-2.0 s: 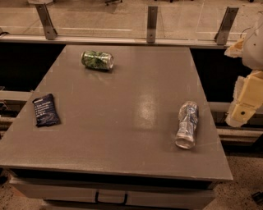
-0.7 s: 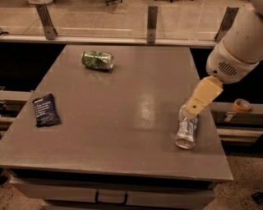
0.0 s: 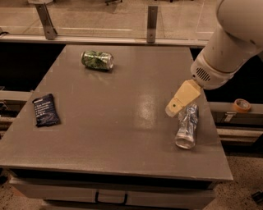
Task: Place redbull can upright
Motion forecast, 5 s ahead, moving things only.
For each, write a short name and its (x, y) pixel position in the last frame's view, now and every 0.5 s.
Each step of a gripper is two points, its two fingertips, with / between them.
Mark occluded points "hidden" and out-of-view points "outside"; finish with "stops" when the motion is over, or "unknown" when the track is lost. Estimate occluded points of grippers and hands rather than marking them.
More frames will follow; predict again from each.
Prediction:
silver and blue Red Bull can: (187, 125) (187, 125) (187, 125) (187, 125) (187, 125) (191, 124) (195, 119) (170, 92) (162, 77) (161, 69) (160, 60)
robot gripper with yellow fingers: (169, 114)/(209, 75) (160, 116)/(212, 89) (161, 117)/(218, 99) (166, 118)/(212, 106) (171, 119)/(207, 113) (179, 115)/(201, 112) (182, 110)/(201, 105) (158, 81)/(174, 76) (149, 65)/(164, 60) (149, 54)/(162, 49) (149, 43)/(159, 38)

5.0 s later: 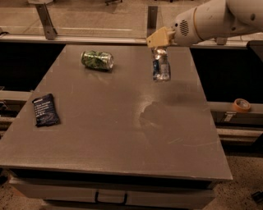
silver and blue Red Bull can: (160, 60) (159, 53) (156, 47) (157, 48) (157, 48) (160, 55) (161, 59) (162, 64) (161, 68) stops
robot gripper with yellow fingers: (149, 43)/(159, 38) (149, 36)/(158, 29) (148, 30)/(158, 20) (147, 33)/(156, 21) (146, 36)/(155, 22) (148, 44)/(155, 29) (150, 51)/(157, 36) (151, 55)/(158, 40) (150, 61)/(157, 45) (150, 69)/(165, 40) (155, 73)/(186, 20)

